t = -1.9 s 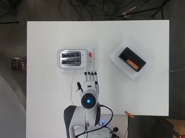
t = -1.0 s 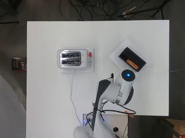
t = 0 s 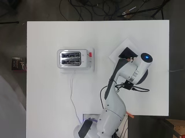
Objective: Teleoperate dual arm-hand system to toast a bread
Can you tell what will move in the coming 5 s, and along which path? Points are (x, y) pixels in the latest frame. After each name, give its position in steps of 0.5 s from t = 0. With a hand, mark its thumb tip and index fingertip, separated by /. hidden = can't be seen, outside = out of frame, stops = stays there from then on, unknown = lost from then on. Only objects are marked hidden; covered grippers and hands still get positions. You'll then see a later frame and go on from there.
white five-fingered robot hand: (129, 66)/(132, 59) (131, 65)/(133, 60) (131, 65)/(134, 61) (131, 65)/(134, 61) (132, 65)/(134, 62) (121, 62)/(124, 57) (109, 53)/(111, 48) (83, 52)/(84, 47) (71, 54)/(71, 49) (71, 55)/(72, 50) (71, 56)/(71, 51)

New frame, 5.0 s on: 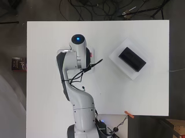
red toaster lever: (90, 55) hidden hidden hidden (90, 55) (90, 55) hidden hidden hidden (90, 58) (88, 59)
white five-fingered robot hand: (71, 56)/(71, 51) (72, 57)/(72, 52) (71, 57)/(71, 52) (69, 58)/(70, 51) (72, 56)/(76, 49) (82, 50)/(92, 42) (88, 49)/(100, 40) (89, 51)/(100, 42) (89, 52)/(99, 44) (88, 56)/(97, 48) (86, 58)/(95, 51)

